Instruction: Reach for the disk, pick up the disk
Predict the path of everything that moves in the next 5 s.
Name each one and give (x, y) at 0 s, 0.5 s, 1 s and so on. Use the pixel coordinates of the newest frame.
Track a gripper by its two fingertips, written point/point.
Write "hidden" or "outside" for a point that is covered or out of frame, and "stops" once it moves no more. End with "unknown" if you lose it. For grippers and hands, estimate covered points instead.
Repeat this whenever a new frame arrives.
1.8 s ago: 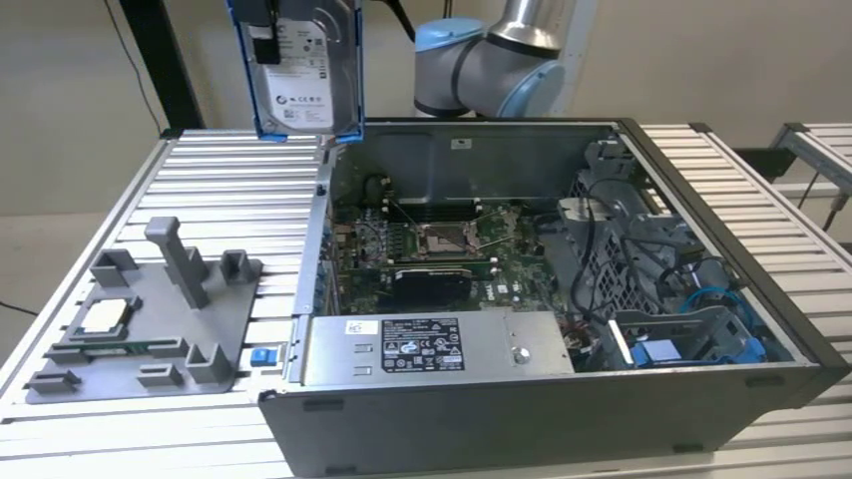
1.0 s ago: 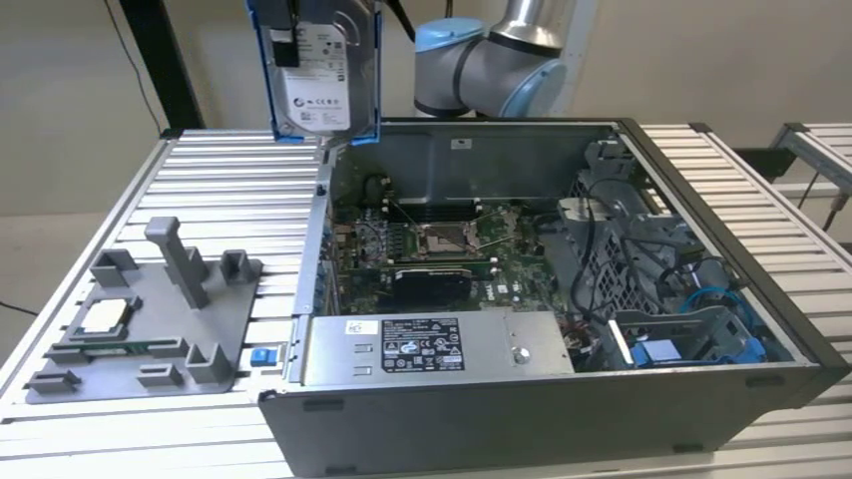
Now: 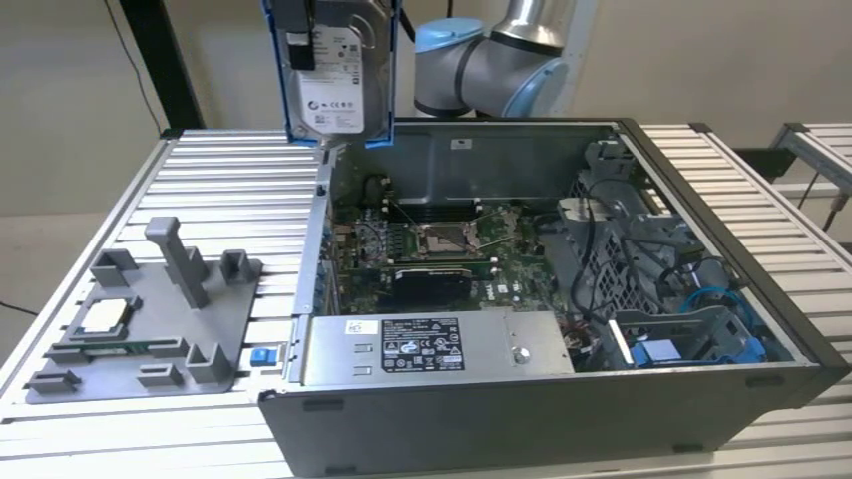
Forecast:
hard disk in blue caddy: (334, 68) (347, 68) (361, 69) (371, 69) (378, 69) (386, 69) (387, 69) (392, 70) (404, 70) (421, 72) (440, 74)
gripper: (304, 64)/(304, 64) (316, 65)/(316, 65) (330, 65)/(330, 65) (345, 65)/(345, 65) (355, 65)/(355, 65) (356, 65)/(356, 65) (356, 65)/(356, 65) (358, 66)/(358, 66) (373, 67)/(373, 67) (390, 69)/(390, 69) (405, 70)/(405, 70)

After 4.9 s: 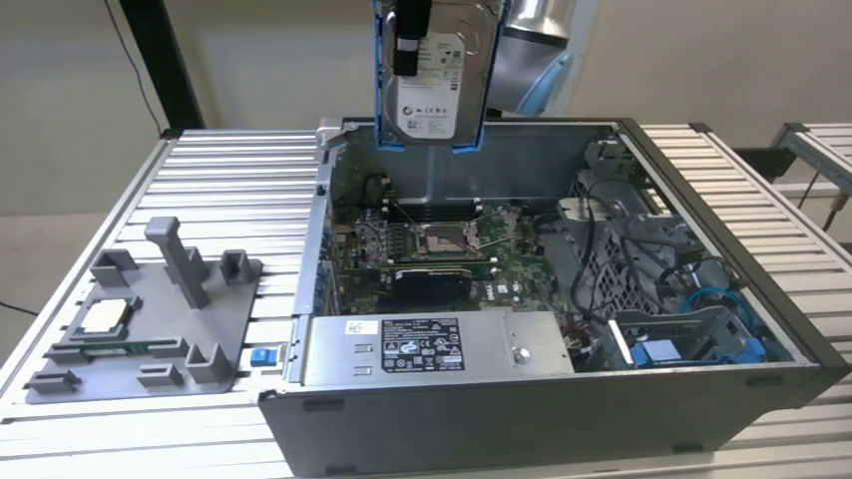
hard disk in blue caddy: (437, 73) (452, 75) (466, 77) (475, 80) (483, 83) (490, 88) (494, 92) (496, 95) (501, 99) stops
gripper: (402, 70)/(402, 70) (418, 72)/(418, 72) (432, 74)/(432, 74) (442, 77)/(442, 77) (448, 82)/(448, 82) (453, 87)/(453, 87) (455, 91)/(455, 91) (459, 93)/(459, 93) stops

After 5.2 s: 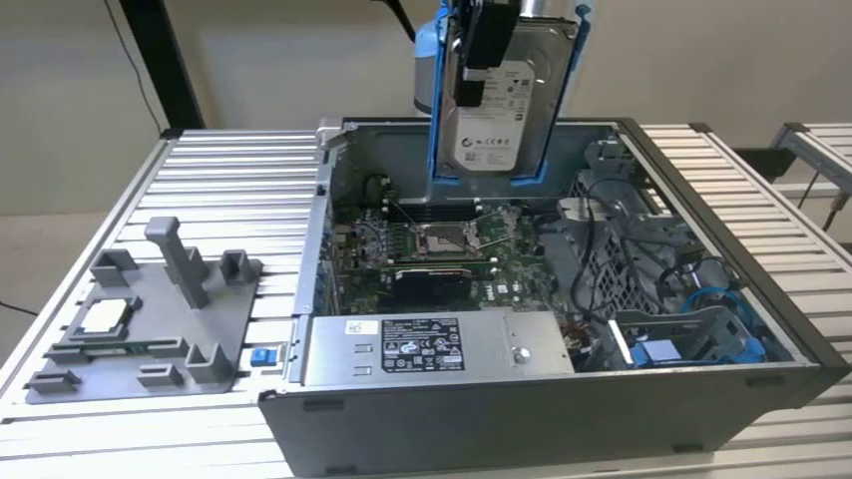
hard disk in blue caddy: (503, 102) (506, 108) (510, 116) (515, 122) (519, 130) (524, 137) (531, 147) (536, 155) (542, 163) (549, 172) (562, 178)
gripper: (462, 100)/(462, 100) (465, 105)/(465, 105) (468, 112)/(468, 112) (471, 120)/(471, 120) (475, 128)/(475, 128) (479, 136)/(479, 136) (482, 145)/(482, 145) (486, 153)/(486, 153) (490, 162)/(490, 162) (494, 172)/(494, 172) (506, 176)/(506, 176)

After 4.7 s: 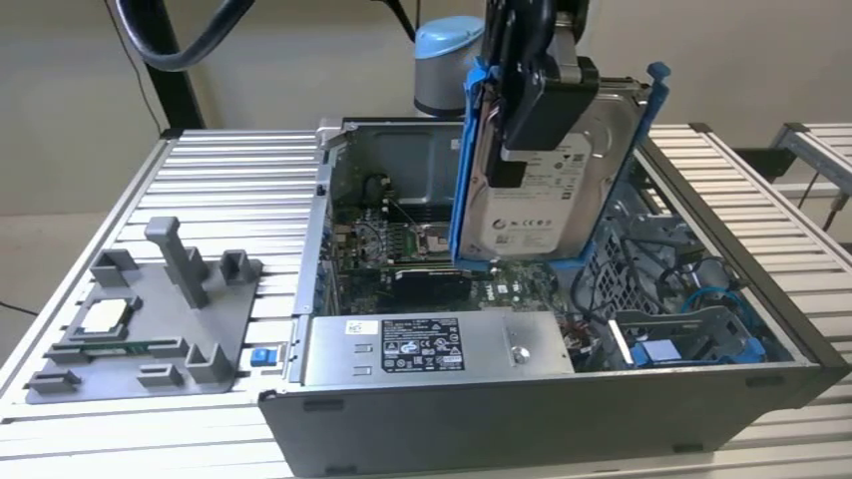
hard disk in blue caddy: (551, 176) (569, 180) (588, 185) (608, 190) (629, 200) (648, 208) (670, 214) (694, 219) (717, 223) (732, 224) (745, 226)
gripper: (497, 174)/(497, 174) (514, 178)/(514, 178) (534, 182)/(534, 182) (551, 190)/(551, 190) (568, 199)/(568, 199) (586, 207)/(586, 207) (608, 213)/(608, 213) (633, 217)/(633, 217) (658, 220)/(658, 220) (673, 221)/(673, 221) (684, 223)/(684, 223)

